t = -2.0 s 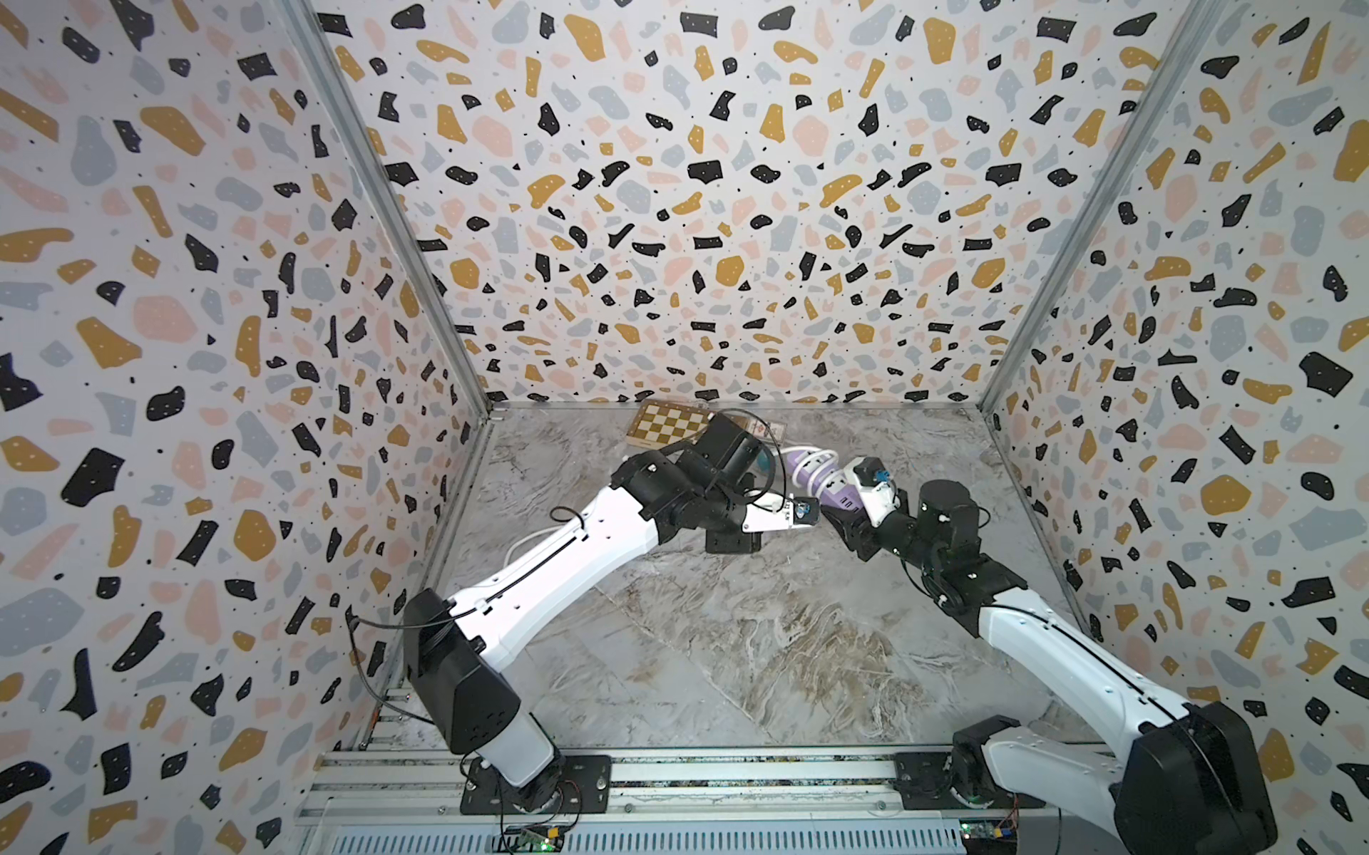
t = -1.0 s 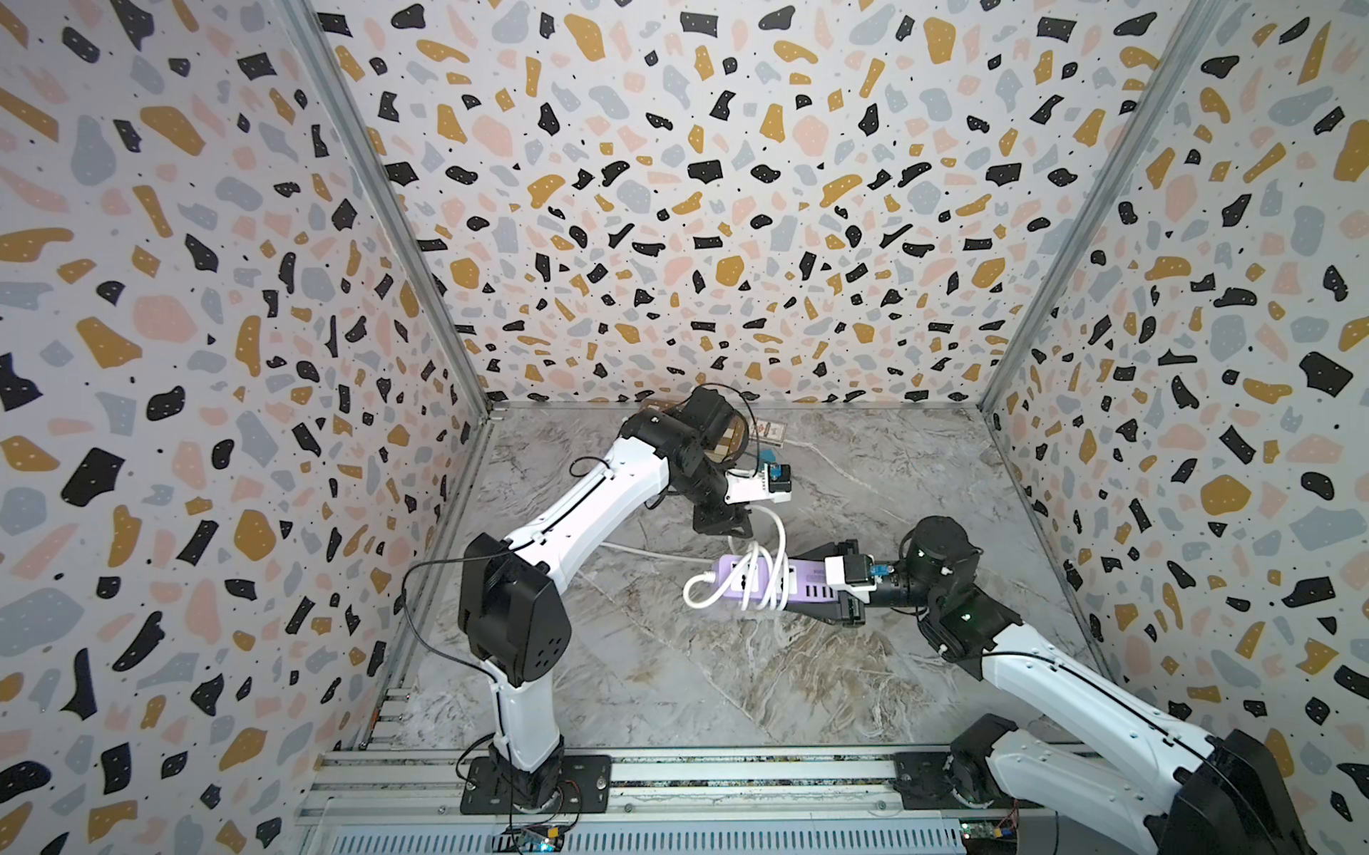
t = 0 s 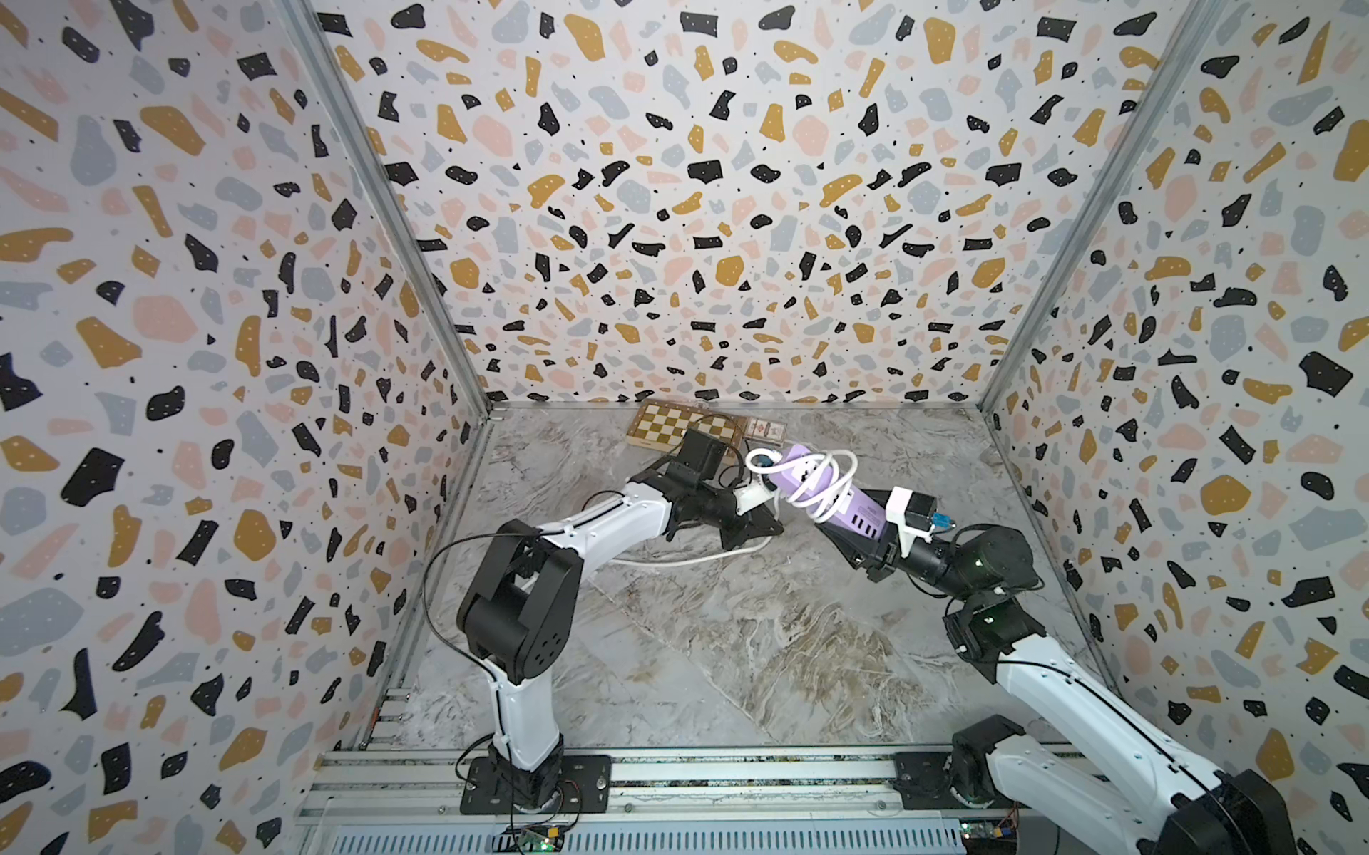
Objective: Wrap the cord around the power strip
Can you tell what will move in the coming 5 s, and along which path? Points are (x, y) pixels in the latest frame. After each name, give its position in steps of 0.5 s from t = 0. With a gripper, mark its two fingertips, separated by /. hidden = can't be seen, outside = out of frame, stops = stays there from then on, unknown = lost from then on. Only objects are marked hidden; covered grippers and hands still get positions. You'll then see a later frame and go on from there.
purple power strip: (830, 492) (888, 466) (809, 539) (781, 580) (785, 579) (805, 535) (853, 495) (847, 485) (796, 560) (768, 592) (782, 573)
white power cord: (759, 507) (809, 489) (753, 532) (732, 564) (736, 560) (759, 528) (810, 494) (806, 483) (771, 550) (742, 586) (756, 563)
robot's left gripper: (781, 529)/(782, 531) (779, 545)/(779, 547) (777, 533)/(777, 536) (749, 526)/(748, 535) (734, 510)/(742, 550) (746, 539)/(751, 559) (755, 552)/(760, 575) (772, 514)/(772, 546) (761, 488)/(757, 519) (766, 523)/(761, 552) (773, 514)/(775, 554)
robot's right gripper: (818, 520)/(833, 489) (873, 486)/(898, 474) (806, 552)/(823, 530) (774, 613)/(775, 579) (783, 610)/(782, 572) (794, 570)/(799, 533) (848, 509)/(868, 488) (839, 508)/(862, 490) (791, 599)/(794, 571) (775, 619)/(769, 582) (781, 598)/(779, 558)

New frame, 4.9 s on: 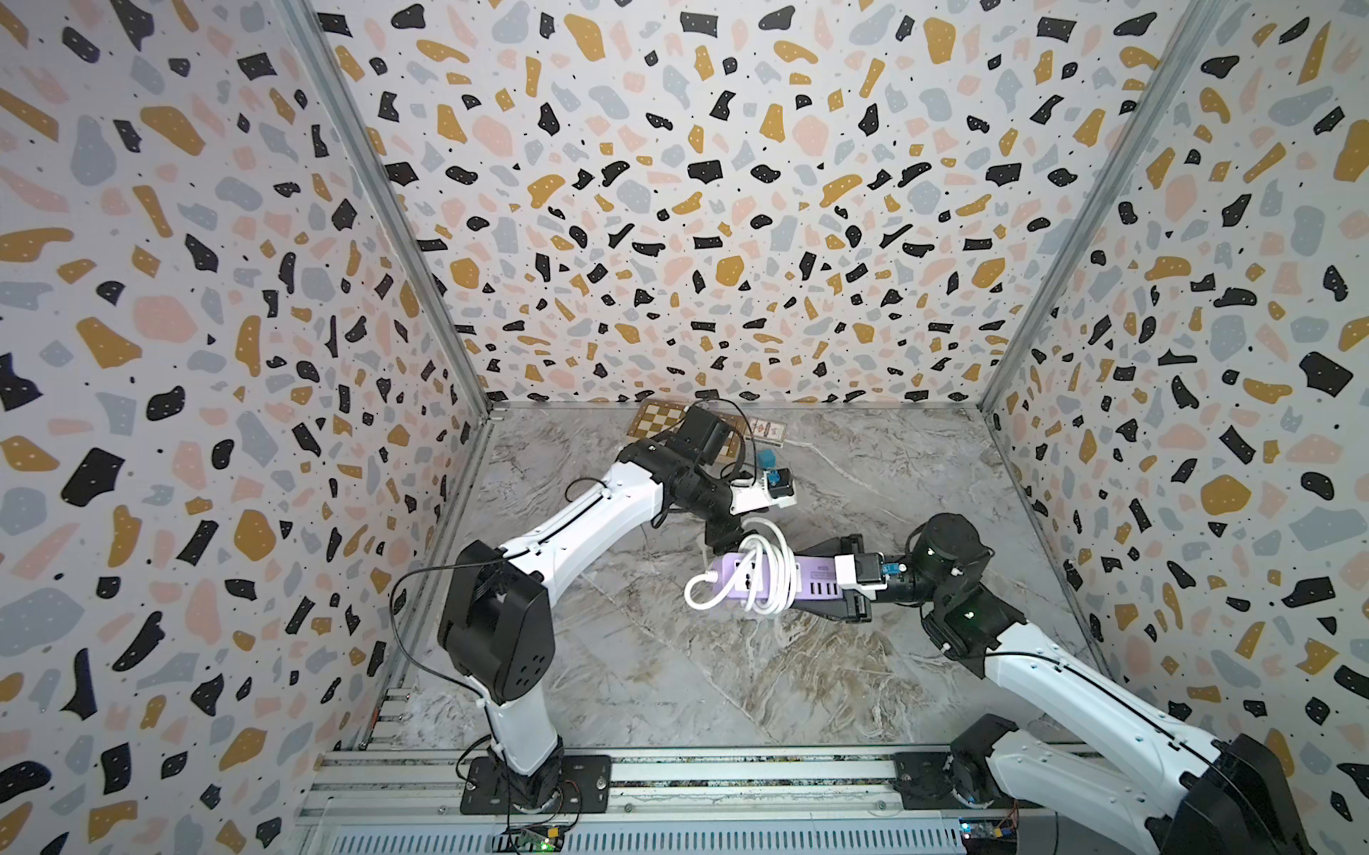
purple power strip: (779, 579) (796, 549) (813, 519) (851, 485) (853, 481) (817, 494) (753, 571) (755, 589) (756, 606) (765, 581) (788, 543)
white power cord: (753, 569) (769, 540) (785, 511) (826, 475) (830, 470) (801, 488) (742, 566) (740, 583) (737, 600) (744, 577) (772, 536)
robot's left gripper: (769, 513)/(770, 555) (767, 534)/(772, 568) (768, 553)/(769, 557) (764, 543)/(765, 545) (767, 538)/(768, 540) (775, 529)/(775, 533) (737, 522)/(736, 528) (759, 536)/(751, 563) (753, 535)/(751, 565) (767, 561)/(767, 571) (757, 544)/(757, 545)
robot's right gripper: (780, 603)/(777, 563) (790, 575)/(792, 535) (803, 542)/(814, 508) (838, 506)/(860, 488) (841, 503)/(865, 487) (812, 514)/(833, 496) (759, 595)/(761, 569) (760, 635)/(753, 604) (764, 639)/(752, 601) (768, 608)/(761, 571) (789, 564)/(796, 530)

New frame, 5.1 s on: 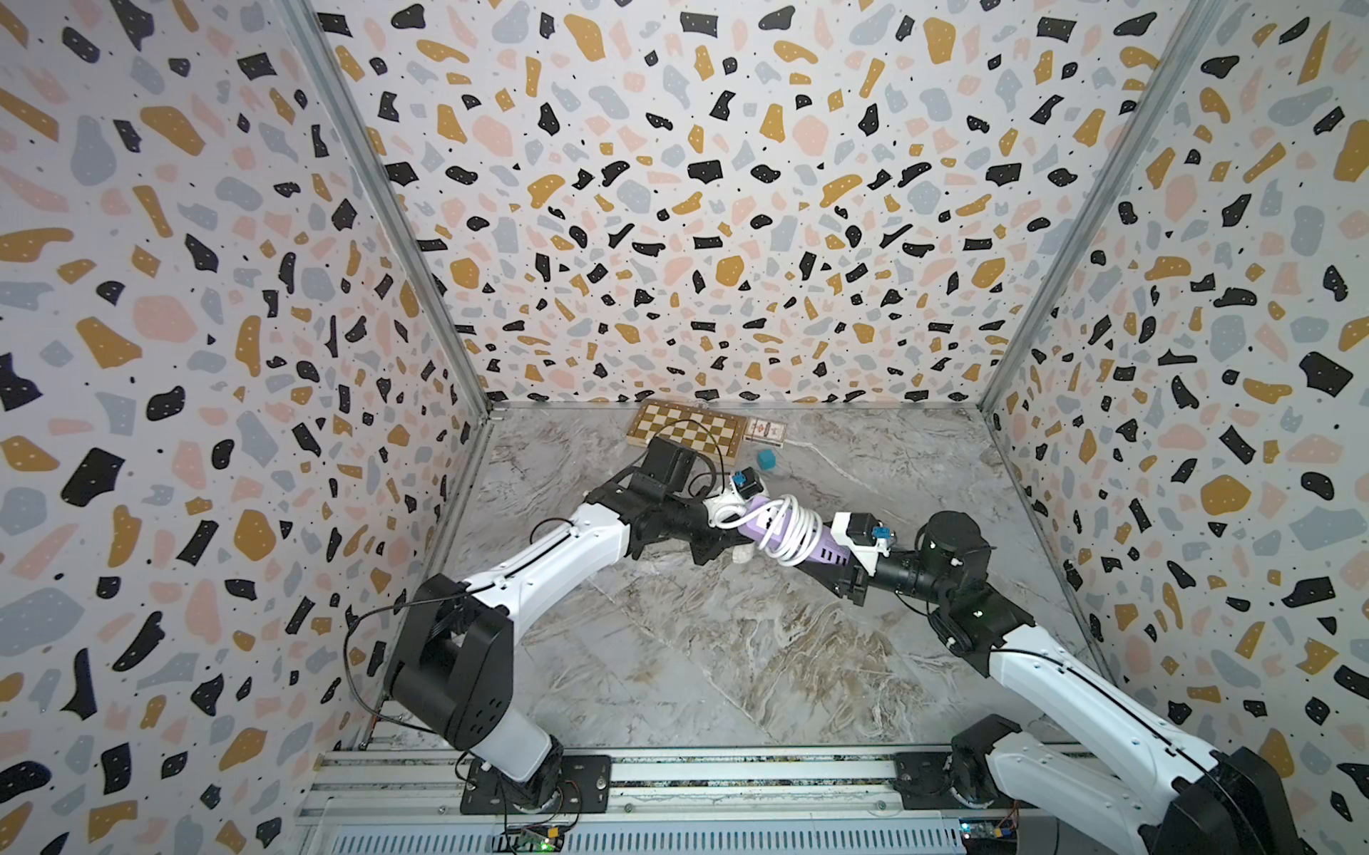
purple power strip: (794, 537) (830, 481) (819, 468) (791, 460) (774, 460) (774, 455) (778, 458) (793, 458) (792, 484) (774, 527) (772, 571)
white power cord: (779, 528) (819, 468) (806, 460) (781, 449) (764, 451) (764, 447) (768, 450) (783, 450) (774, 478) (762, 521) (761, 564)
robot's left gripper: (753, 538)/(753, 540) (744, 546)/(744, 547) (739, 524)/(756, 553) (751, 485)/(776, 521) (774, 486)/(804, 526) (784, 484)/(813, 519) (799, 484)/(809, 495) (771, 498)/(780, 510) (754, 529)/(756, 533) (743, 555)/(746, 562) (738, 586)/(741, 591)
robot's right gripper: (794, 557)/(805, 526) (822, 508)/(845, 491) (810, 497)/(829, 478) (789, 485)/(802, 469) (772, 488)/(785, 474) (771, 486)/(784, 474) (770, 488)/(783, 477) (796, 481)/(811, 468) (788, 509)/(807, 490) (774, 550)/(792, 530) (769, 593)/(787, 573)

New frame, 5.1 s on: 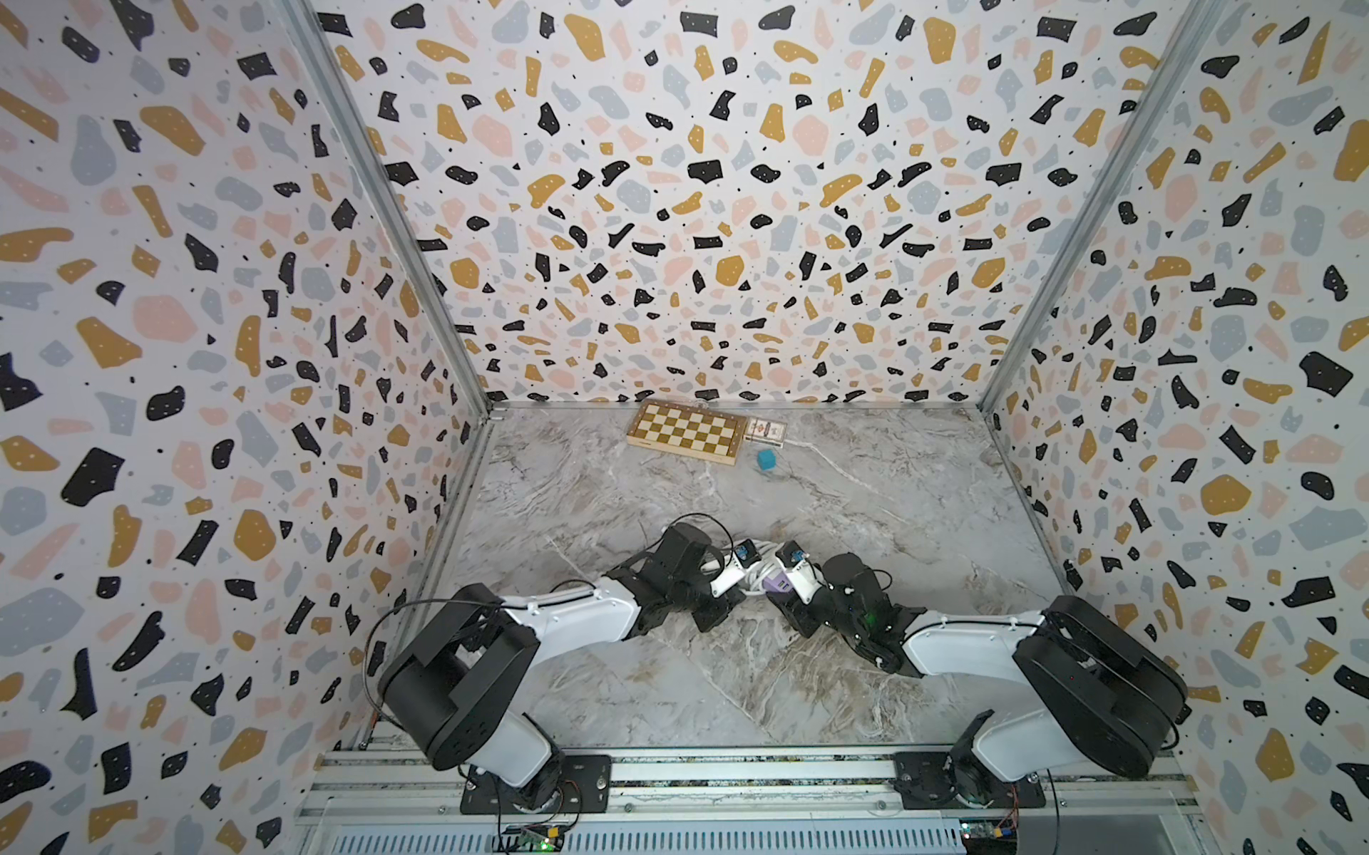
purple power strip: (772, 579) (769, 592) (766, 605) (768, 607) (771, 608) (778, 607) (774, 605) (774, 602) (775, 595) stops
robot's left gripper: (736, 588)/(739, 594) (725, 579)/(742, 602) (732, 538)/(754, 554) (753, 578)/(757, 580) (758, 581)/(762, 583) (758, 581)/(761, 583) (758, 582)/(760, 585) (756, 583)/(762, 587) (736, 594)/(750, 606) (718, 540)/(747, 565) (528, 540)/(584, 536)
robot's right gripper: (768, 596)/(786, 577) (763, 611)/(783, 592) (760, 618)/(781, 600) (759, 618)/(782, 602) (754, 635)/(791, 604) (775, 607)/(785, 599) (764, 591)/(765, 591) (764, 620)/(764, 619) (777, 596)/(790, 584) (801, 550)/(844, 524) (887, 545)/(940, 540)

